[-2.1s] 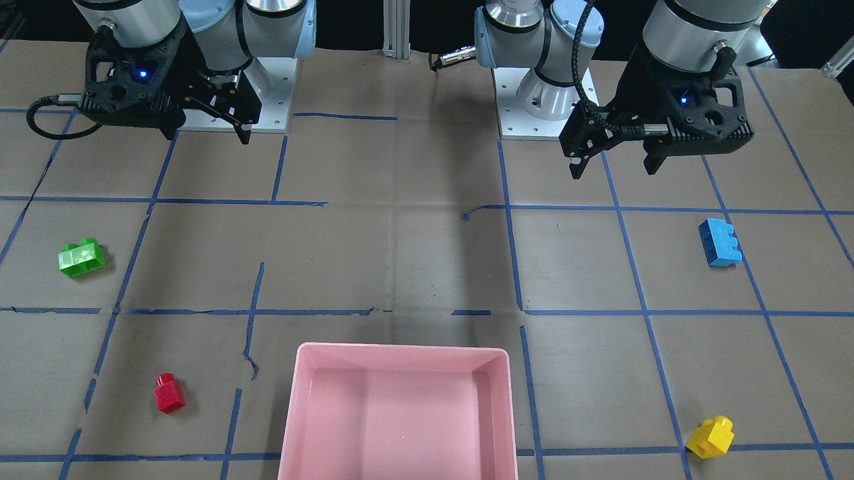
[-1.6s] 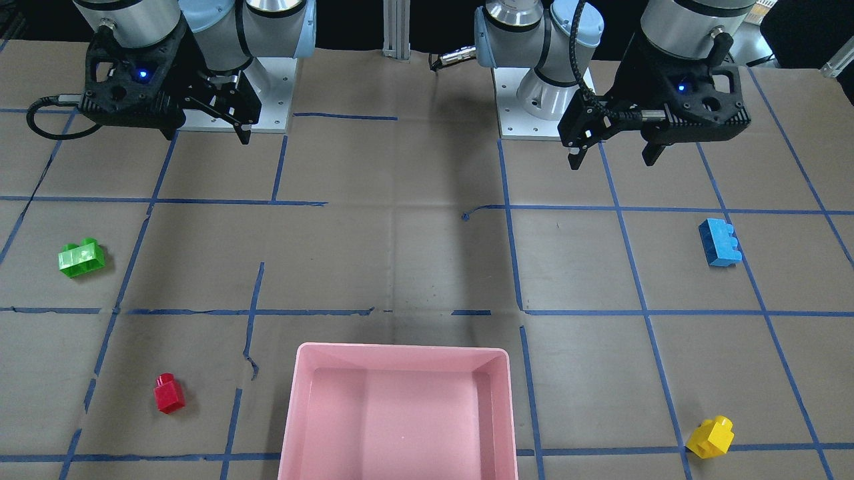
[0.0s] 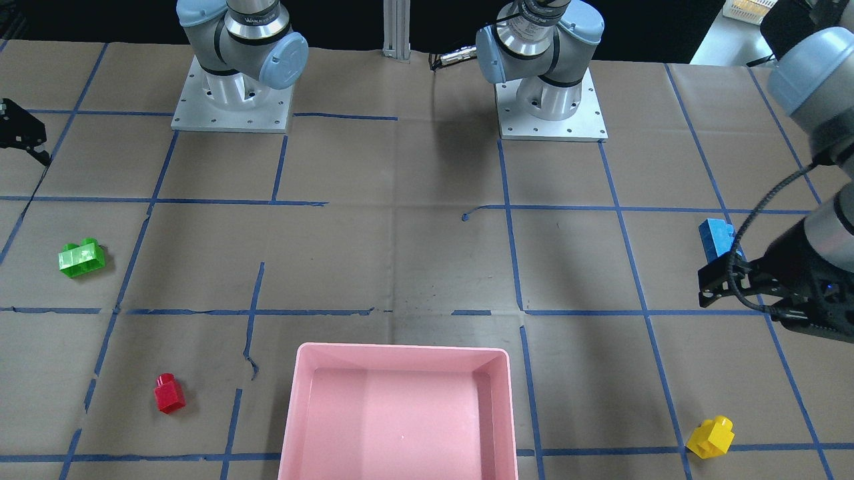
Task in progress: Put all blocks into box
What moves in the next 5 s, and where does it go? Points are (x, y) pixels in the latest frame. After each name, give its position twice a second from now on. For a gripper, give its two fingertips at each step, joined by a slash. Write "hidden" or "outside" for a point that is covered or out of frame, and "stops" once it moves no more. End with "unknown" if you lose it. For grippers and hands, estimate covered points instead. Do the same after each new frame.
green block: (81, 257) (81, 257) (81, 257) (81, 257) (81, 258) (80, 259) (68, 259) (42, 257) (19, 256) (139, 310) (260, 363)
yellow block: (710, 436) (710, 436) (710, 436) (710, 436) (703, 439) (695, 442) (647, 439) (549, 426) (453, 415) (462, 413) (472, 412)
robot's left gripper: (767, 312)/(702, 299) (795, 385)/(729, 358) (784, 427)/(722, 396) (762, 449)/(705, 420) (735, 448)/(695, 424) (721, 447)/(701, 436) (668, 439)/(646, 432) (516, 427)/(494, 429) (474, 400)/(431, 405) (549, 363)/(490, 373) (670, 302)/(616, 311)
robot's right gripper: (50, 164)/outside (54, 208)/outside (81, 235)/(28, 252) (96, 245)/(48, 262) (100, 242)/(54, 259) (96, 244)/(62, 256) (90, 245)/(55, 257) (50, 251)/(7, 261) (43, 245)/outside (131, 287)/(80, 289) (284, 348)/(233, 347)

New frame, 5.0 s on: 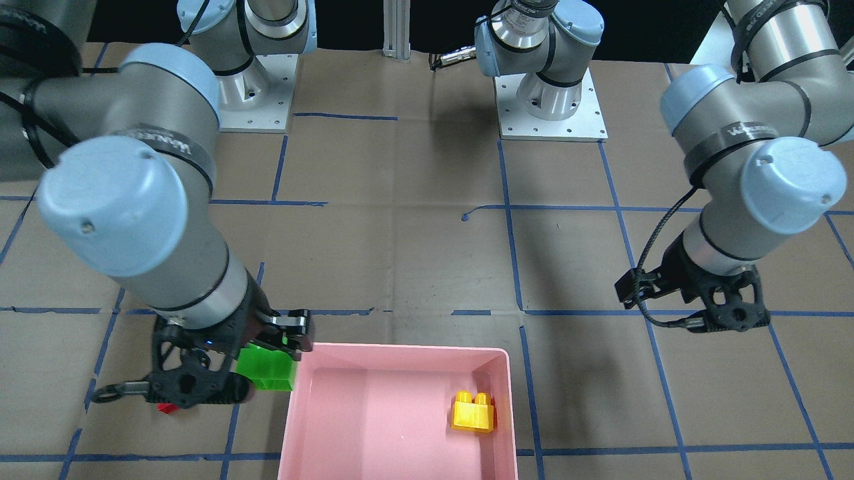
green block: (267, 367) (316, 385) (366, 403) (404, 417) stops
blue block: hidden hidden hidden (719, 241) (719, 241) (720, 242) (720, 243) (720, 246) (702, 278) (618, 326) (534, 373)
red block: (168, 393) (168, 393) (168, 393) (168, 393) (168, 393) (168, 393) (168, 393) (168, 393) (168, 394) (148, 385) (128, 376)
robot's left gripper: (676, 299)/(622, 306) (742, 252)/(688, 248) (777, 232)/(728, 222) (768, 242)/(724, 230) (743, 250)/(704, 238) (728, 250)/(701, 242) (727, 249)/(701, 241) (729, 258)/(701, 249) (715, 291)/(683, 281) (634, 350)/(595, 341) (508, 405)/(468, 394)
robot's right gripper: (291, 351)/(241, 351) (377, 392)/(332, 392) (392, 391)/(334, 391) (334, 394)/(269, 394) (217, 386)/(148, 400) (174, 377)/(108, 404) (184, 378)/(127, 401) (192, 378)/(139, 399) (184, 383)/(157, 394) (166, 390)/(145, 399) (129, 397)/(104, 404)

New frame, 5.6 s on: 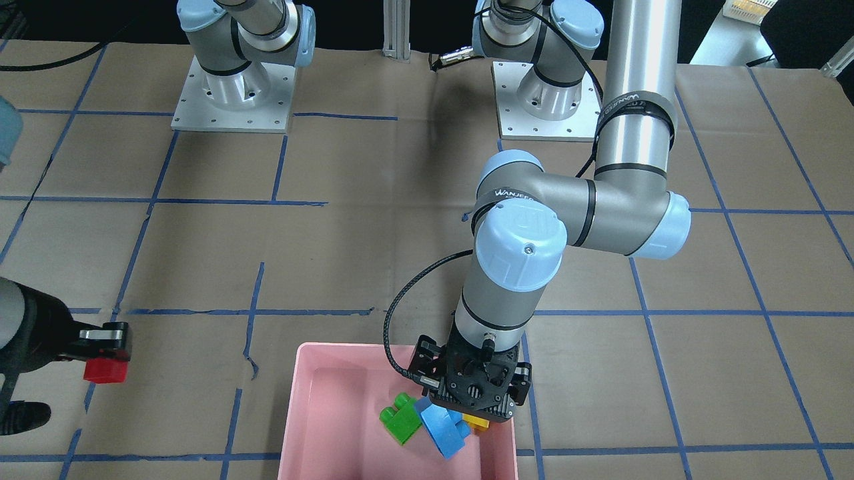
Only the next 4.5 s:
blue block: (442, 425) (448, 435) (452, 443) stops
red block: (105, 365) (191, 364) (270, 371) (329, 403) (358, 420) (360, 424) stops
robot's left gripper: (487, 408)/(429, 392) (516, 364)/(451, 348) (569, 260)/(501, 247) (588, 217)/(519, 208) (595, 207)/(525, 200) (594, 201)/(526, 199) (601, 204)/(535, 202) (608, 198)/(542, 197) stops
robot's right gripper: (128, 355)/(100, 357) (199, 338)/(173, 337) (295, 364)/(270, 361) (357, 403)/(333, 400) (373, 404)/(315, 397) (359, 394)/(299, 400) (311, 394)/(247, 410) (231, 338)/(159, 351) (226, 220)/(154, 223) (231, 181)/(159, 178)

